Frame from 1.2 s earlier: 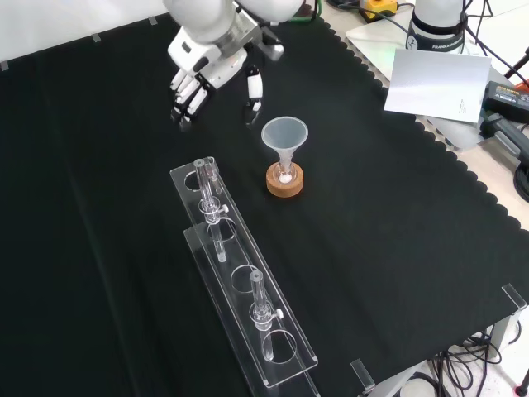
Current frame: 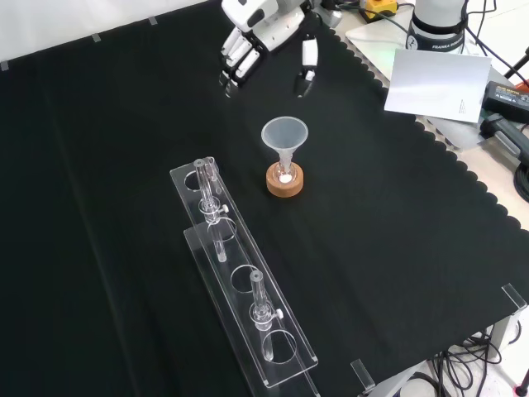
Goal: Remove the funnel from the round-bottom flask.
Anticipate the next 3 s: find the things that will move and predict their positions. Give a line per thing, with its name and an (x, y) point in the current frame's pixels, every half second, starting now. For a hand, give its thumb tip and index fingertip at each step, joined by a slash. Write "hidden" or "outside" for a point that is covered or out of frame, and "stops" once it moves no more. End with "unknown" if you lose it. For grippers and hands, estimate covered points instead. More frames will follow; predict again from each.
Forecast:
translucent plastic funnel: (285, 140) (285, 140) (285, 140) (285, 140) (285, 140) (292, 131) (293, 119)
white five-fingered robot hand: (300, 94)/(230, 94) (312, 111)/(239, 115) (318, 129)/(244, 134) (320, 142)/(247, 148) (319, 149)/(250, 154) (319, 145)/(256, 144) (316, 136)/(256, 130)

